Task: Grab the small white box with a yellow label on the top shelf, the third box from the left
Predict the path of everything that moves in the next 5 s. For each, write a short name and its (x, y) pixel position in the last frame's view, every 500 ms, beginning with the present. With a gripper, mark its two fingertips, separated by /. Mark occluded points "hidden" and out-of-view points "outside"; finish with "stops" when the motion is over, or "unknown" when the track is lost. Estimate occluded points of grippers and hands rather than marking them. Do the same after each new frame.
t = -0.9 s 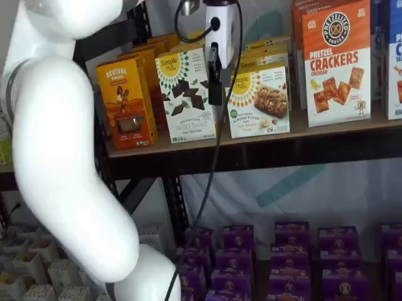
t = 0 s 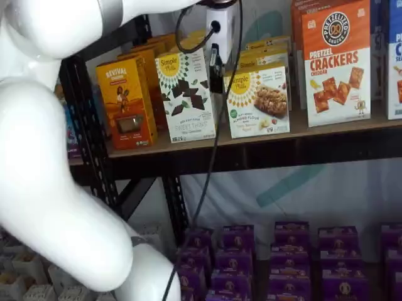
white and yellow almond flour bar box: (258, 100) (258, 100) (258, 100) (258, 100) (258, 100) (257, 101) (257, 101) (255, 101) (252, 106) (249, 113) (246, 120)
black two-finger gripper: (216, 93)/(222, 83) (234, 93)/(237, 82) (241, 100)/(243, 87) (241, 103)/(243, 89) (240, 105)/(242, 91) (241, 104)/(243, 93) (241, 102)/(243, 95) (240, 101)/(241, 96) (236, 105)/(238, 99) (232, 111)/(235, 104) (229, 117)/(232, 110)

